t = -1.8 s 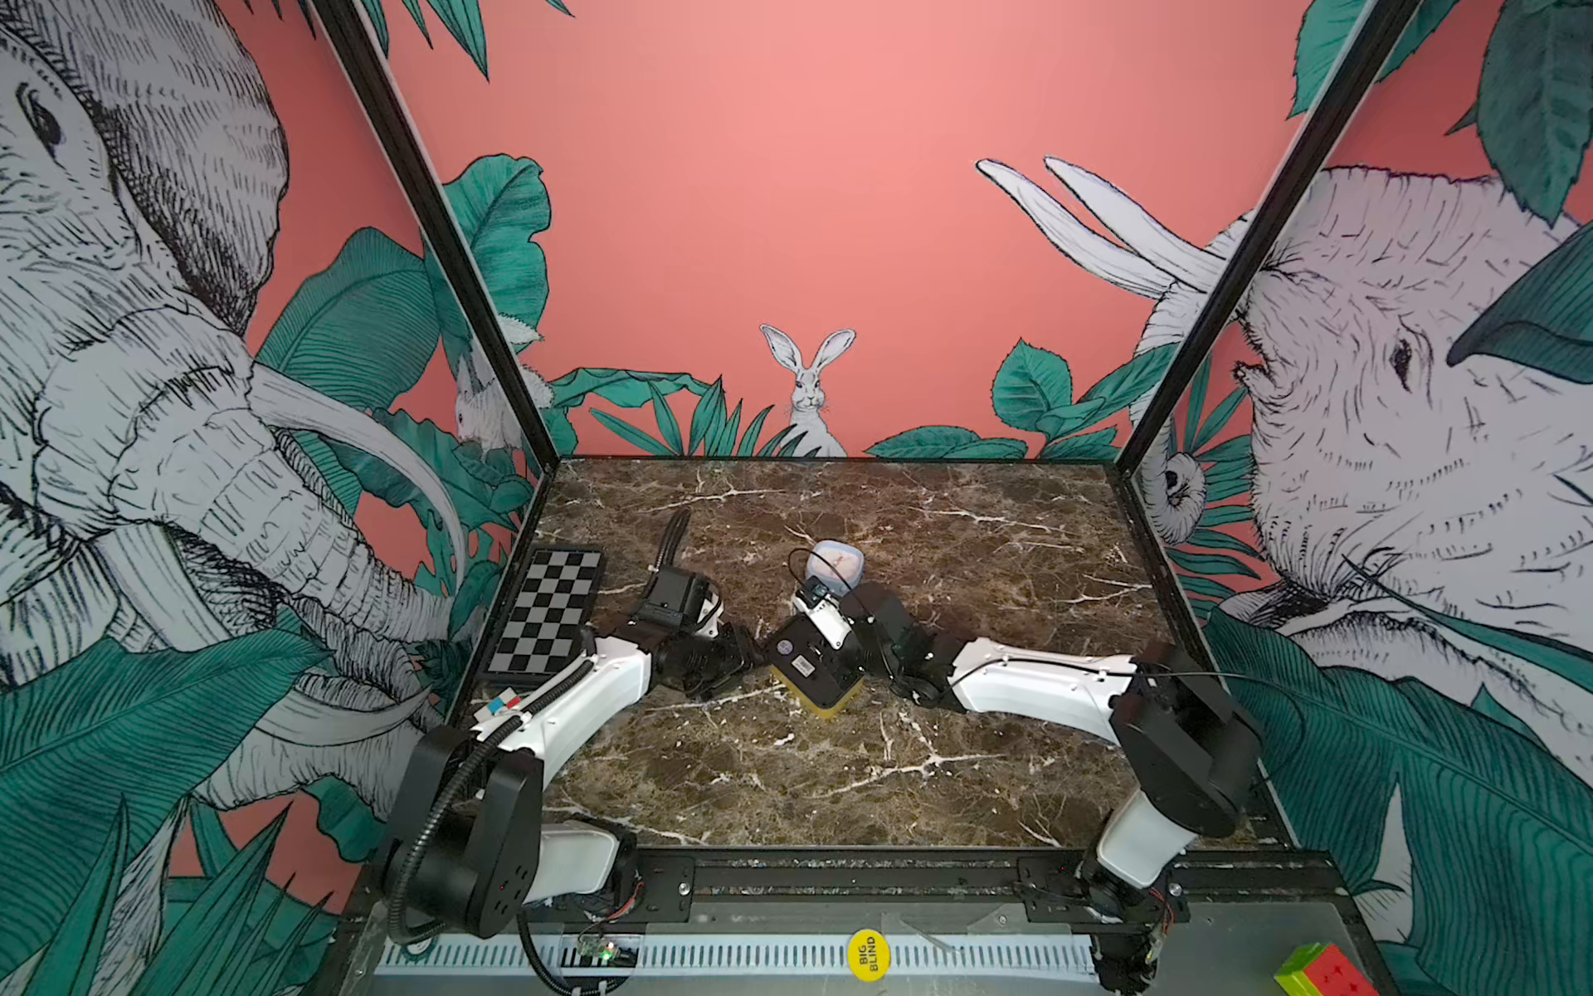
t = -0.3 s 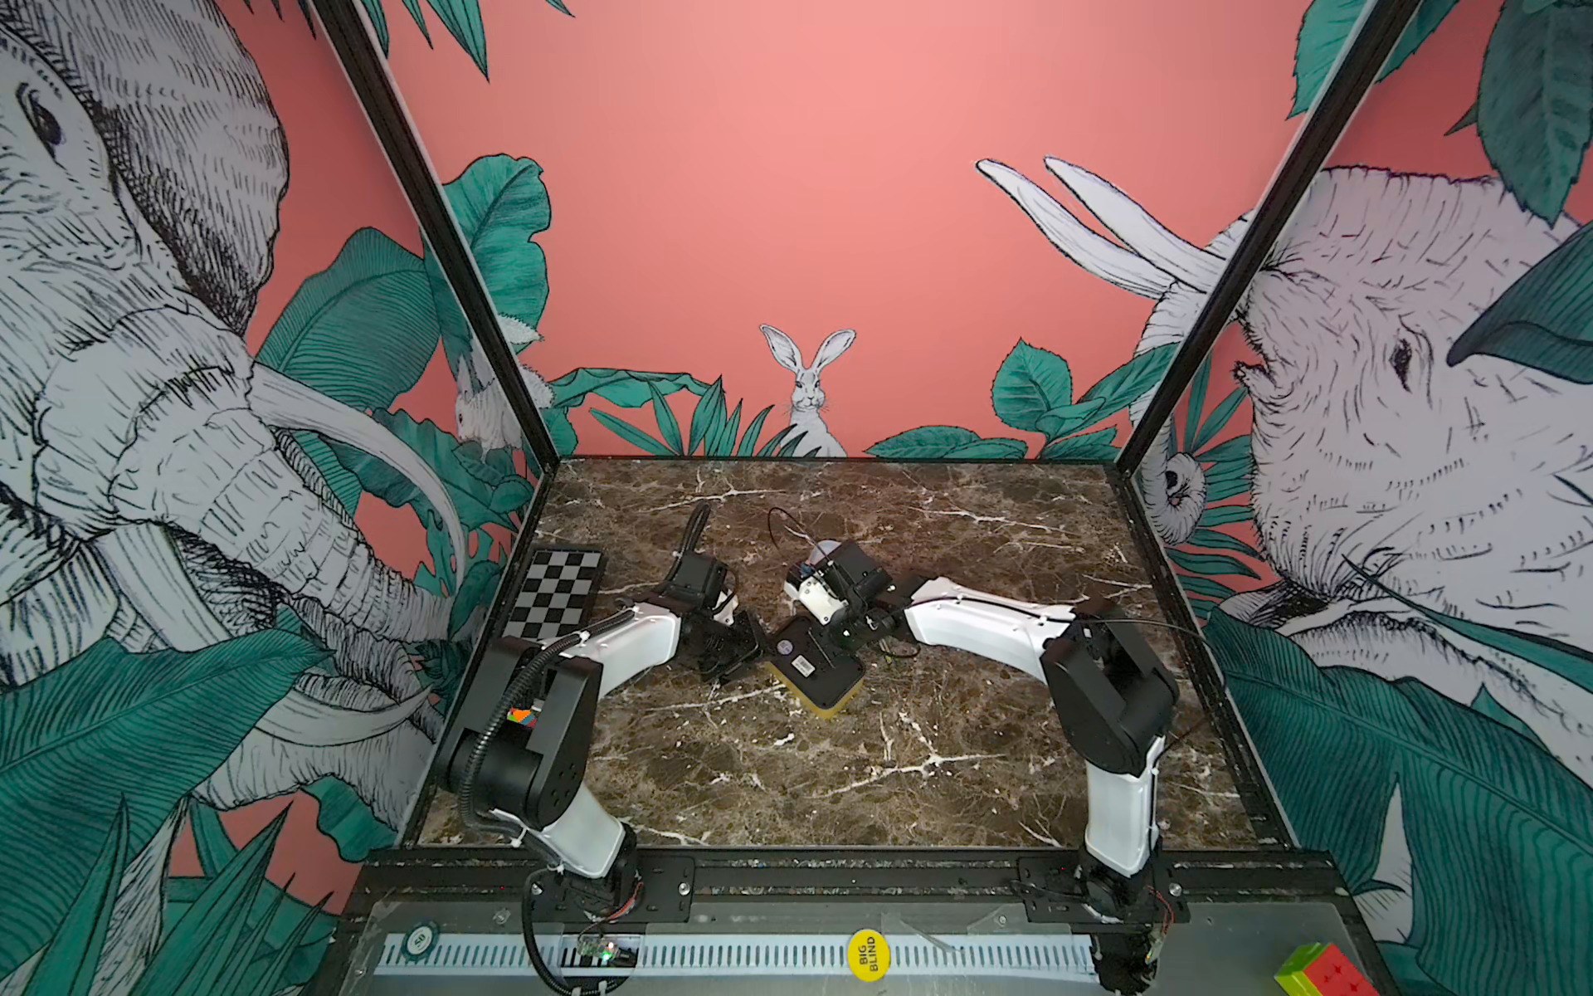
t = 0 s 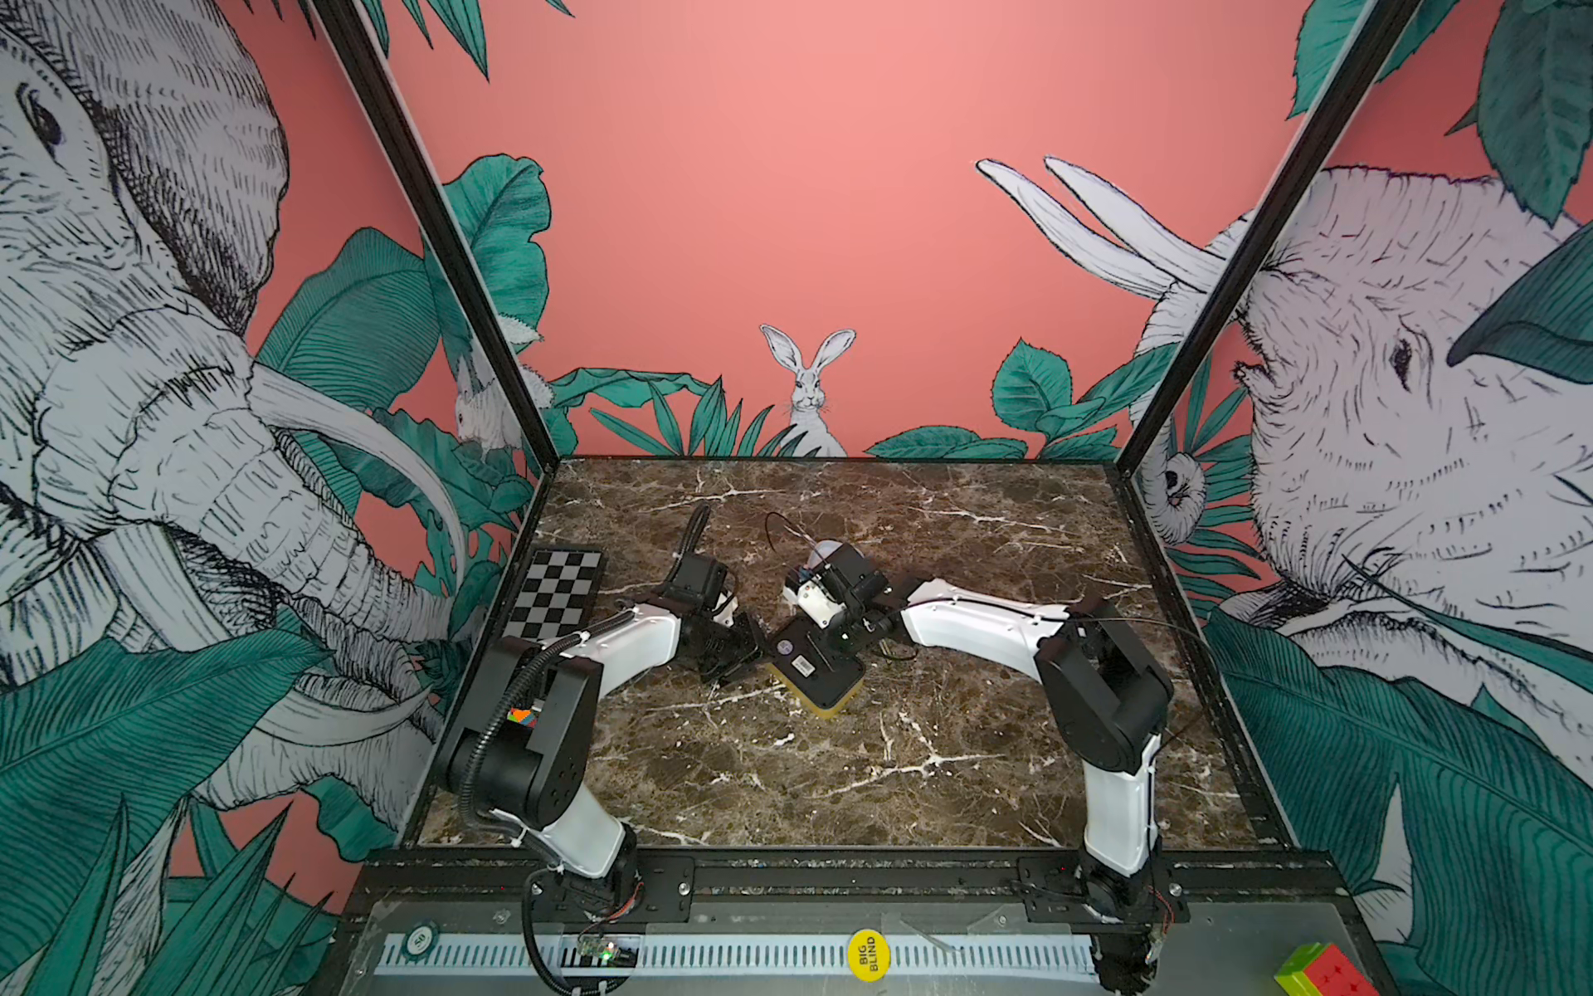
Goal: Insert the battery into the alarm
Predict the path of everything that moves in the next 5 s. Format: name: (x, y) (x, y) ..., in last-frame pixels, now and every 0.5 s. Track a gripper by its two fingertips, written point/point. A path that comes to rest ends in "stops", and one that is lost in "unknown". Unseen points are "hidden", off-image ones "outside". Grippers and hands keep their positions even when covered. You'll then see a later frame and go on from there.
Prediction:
robot's left gripper: (757, 670)/(777, 656) (757, 670)/(777, 656) (758, 671)/(777, 657) (758, 672)/(777, 658) (757, 675)/(780, 658) (764, 667)/(788, 651) (773, 662)/(797, 646) (784, 641)/(809, 627) (779, 636)/(805, 623) (776, 661)/(806, 648) (790, 646)/(818, 634)
robot's right gripper: (811, 652)/(811, 652) (812, 655)/(813, 655) (813, 641)/(813, 641) (815, 647)/(815, 647) (818, 653)/(818, 653) (815, 652)/(823, 646) (841, 648)/(861, 641) (844, 673)/(864, 671) (893, 618)/(911, 613) (906, 631)/(921, 625) (904, 629)/(913, 626)

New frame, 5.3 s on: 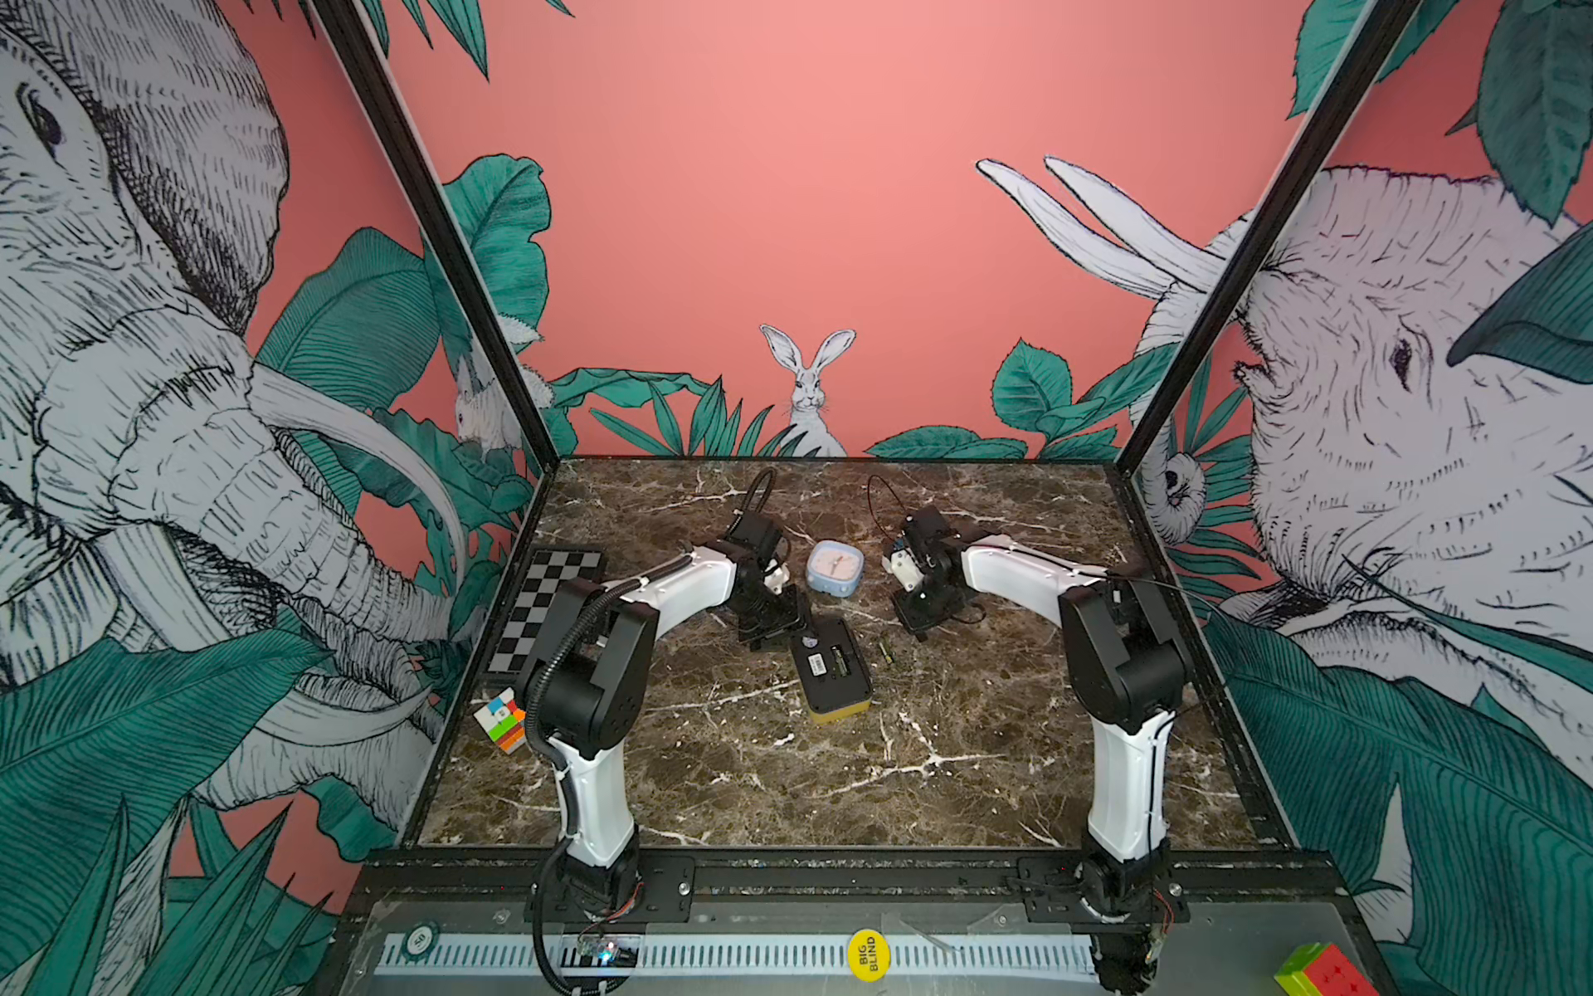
small dark battery: (916, 632) (916, 632) (916, 632) (889, 597) (871, 558) (866, 546) (868, 552) (869, 555) (869, 557) (901, 555) (908, 565)
robot's left gripper: (789, 647)/(818, 636) (787, 646)/(816, 635) (785, 650)/(814, 638) (791, 610)/(822, 600) (829, 582)/(854, 581) (833, 572)/(855, 574) (850, 566)/(872, 572) (857, 565)/(867, 567) (859, 567)/(860, 567) (864, 576)/(864, 576) (868, 591)/(869, 591)
robot's right gripper: (904, 626)/(908, 624) (904, 627)/(910, 625) (908, 630)/(909, 630) (887, 596)/(887, 596) (866, 558)/(866, 558) (866, 542)/(866, 542) (867, 548)/(867, 548) (864, 550)/(864, 551) (860, 554)/(860, 555) (890, 533)/(898, 548) (891, 553)/(899, 571)

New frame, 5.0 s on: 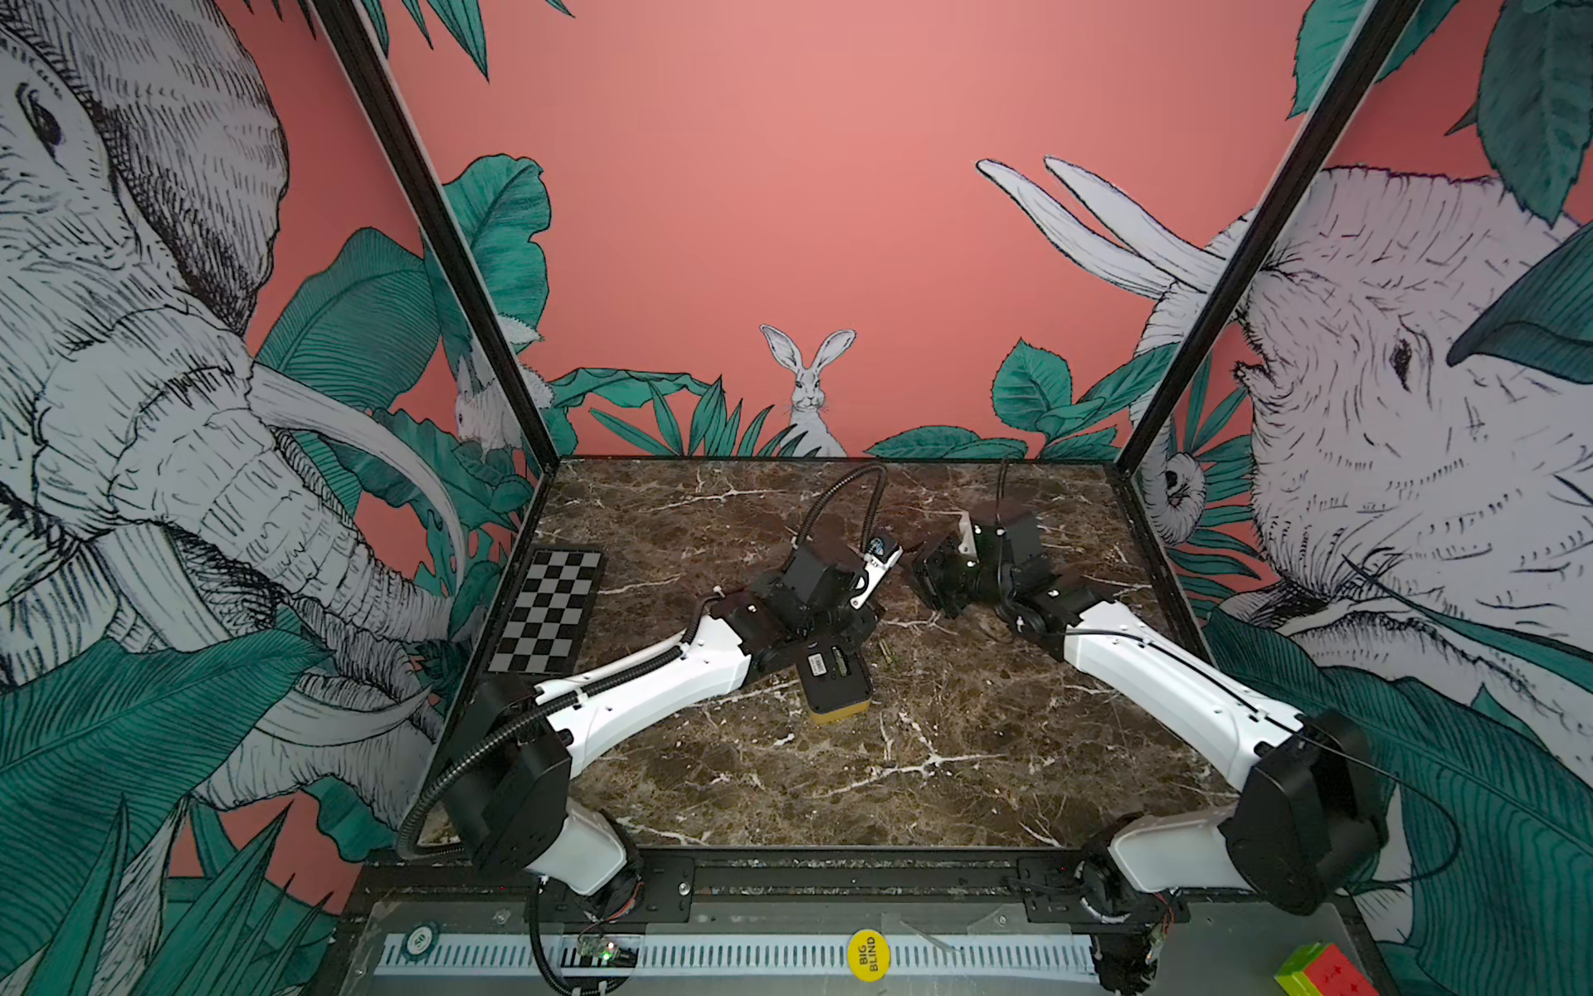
small dark battery: (908, 565) (906, 570) (905, 576) (902, 581) (894, 588) (873, 565) (859, 558) (851, 555) (851, 553) (861, 533) (880, 564)
robot's left gripper: (870, 592)/(870, 592) (875, 594)/(875, 594) (873, 592)/(874, 592) (867, 594)/(870, 598) (853, 590)/(869, 617) (808, 584)/(829, 597) (840, 580)/(859, 586) (855, 585)/(867, 588) (863, 586)/(866, 587) (863, 585)/(864, 585) (863, 572)/(863, 572)
robot's right gripper: (891, 554)/(898, 571) (889, 558)/(892, 568) (883, 565)/(885, 571) (881, 576)/(881, 576) (874, 574)/(874, 574) (864, 555)/(864, 555) (855, 560)/(855, 560) (849, 557)/(849, 557) (848, 554)/(848, 554) (853, 533)/(862, 538) (883, 566)/(890, 569)

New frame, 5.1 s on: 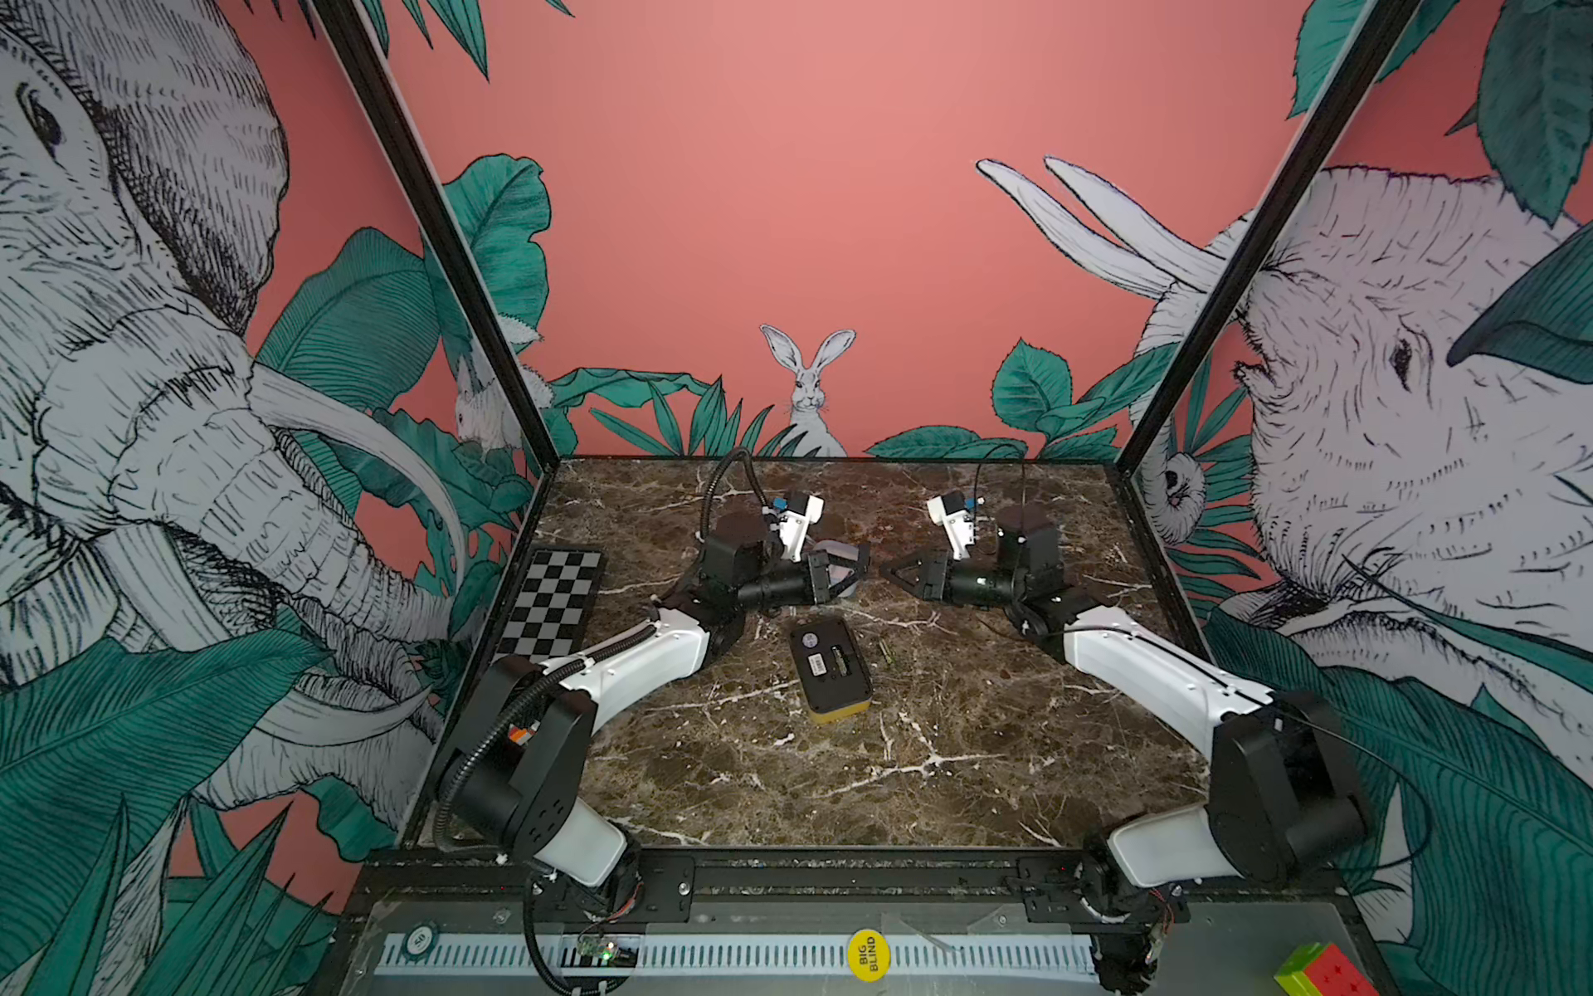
small dark battery: (884, 573) (875, 564) (869, 563) (869, 563) (870, 563) (871, 563) (872, 574) (876, 588) (874, 620) (873, 645) (869, 650)
robot's left gripper: (864, 569)/(864, 569) (867, 572)/(867, 572) (869, 572)/(869, 572) (868, 573)/(868, 573) (870, 576)/(870, 576) (869, 574)/(869, 574) (860, 590)/(871, 586) (823, 598)/(844, 596) (781, 639)/(803, 636) (785, 661)/(804, 657) (805, 652)/(816, 649)
robot's right gripper: (880, 571)/(885, 573) (872, 557)/(875, 559) (869, 561)/(871, 563) (871, 561)/(871, 562) (871, 565)/(872, 566) (872, 563)/(872, 563) (870, 576)/(870, 576) (875, 587)/(875, 587) (875, 629)/(875, 629) (870, 648)/(870, 648) (865, 652)/(865, 652)

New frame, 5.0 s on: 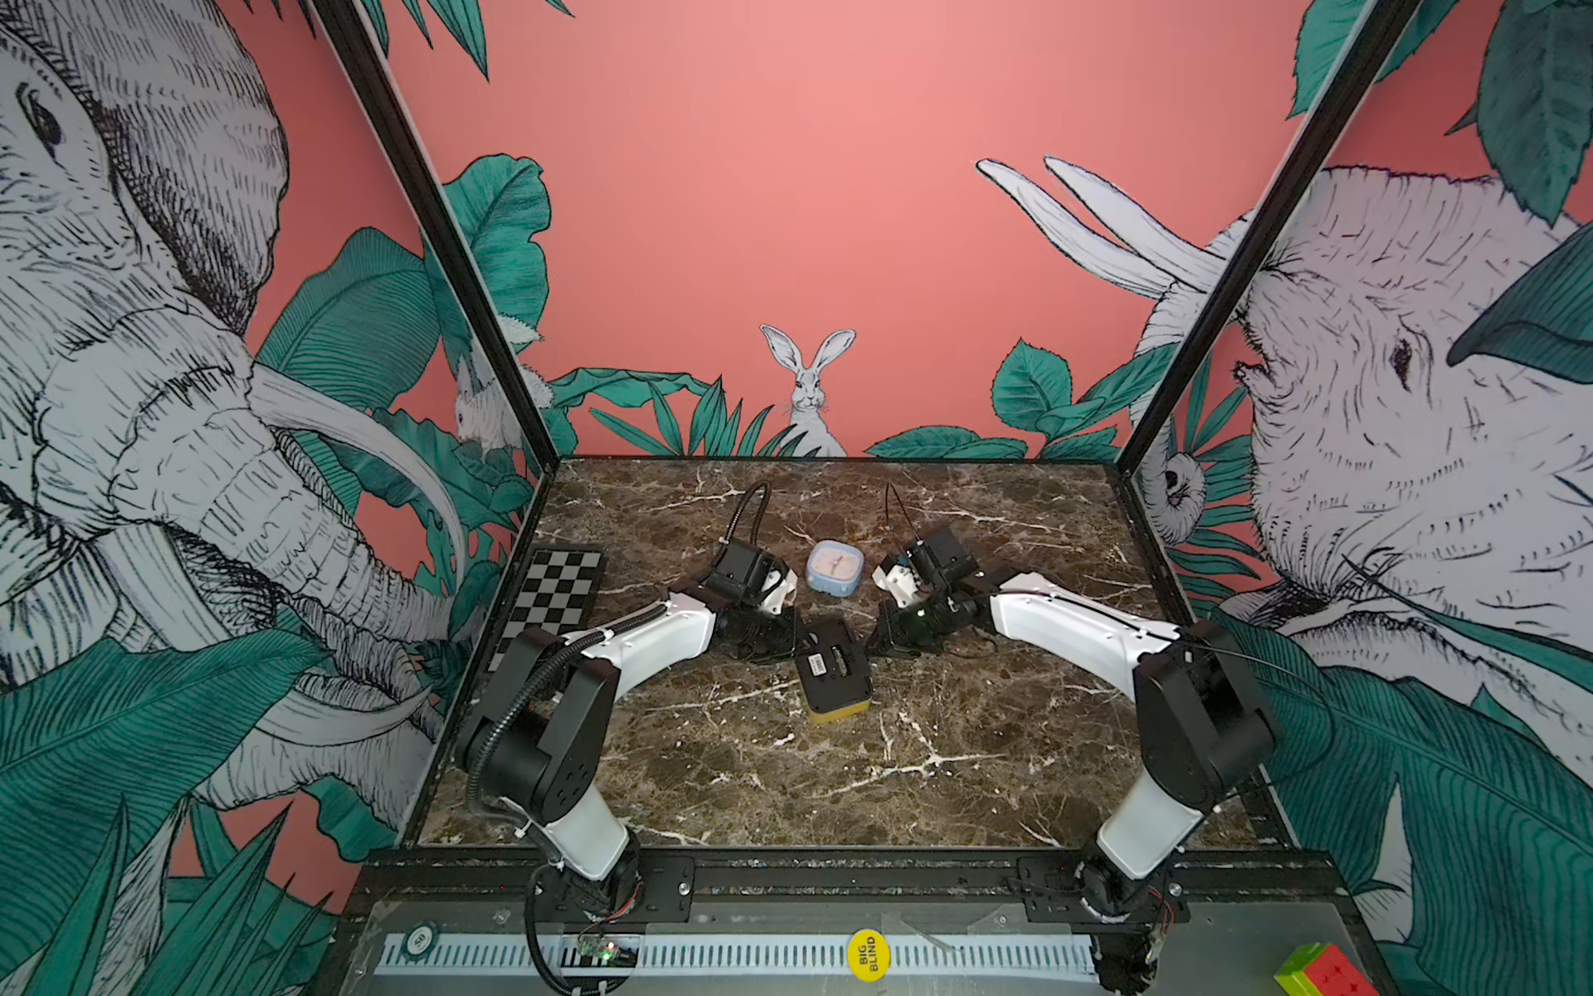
robot's left gripper: (805, 651)/(816, 649) (789, 649)/(811, 645) (797, 652)/(818, 647) (801, 656)/(821, 651) (798, 669)/(818, 661) (815, 673)/(834, 664) (820, 680)/(838, 671) stops

